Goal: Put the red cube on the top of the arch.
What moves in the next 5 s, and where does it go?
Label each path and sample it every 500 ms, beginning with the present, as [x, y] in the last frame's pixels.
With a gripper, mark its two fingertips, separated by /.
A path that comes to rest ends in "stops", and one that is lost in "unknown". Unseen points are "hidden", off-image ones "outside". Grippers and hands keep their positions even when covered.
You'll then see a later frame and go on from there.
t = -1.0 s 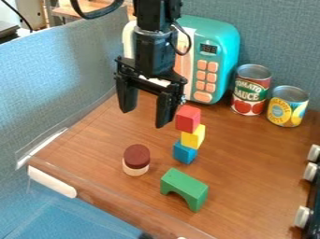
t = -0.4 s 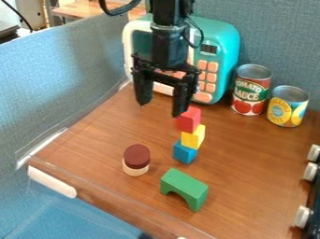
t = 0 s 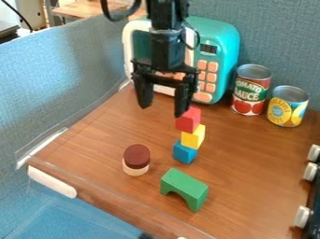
red cube: [188, 119] [188, 119] [188, 119] [188, 119] [188, 119] [182, 104] [175, 107] [172, 144] [179, 159] [183, 171] [176, 175]
black robot gripper: [145, 108]/[178, 117] [152, 109]/[186, 115] [164, 102]/[198, 107] [169, 111]/[202, 116] [174, 115]/[198, 120] [168, 100]/[192, 106] [160, 101]/[184, 108] [158, 135]/[180, 147] [166, 151]/[187, 164] [169, 162]/[189, 176] [163, 168]/[185, 182]

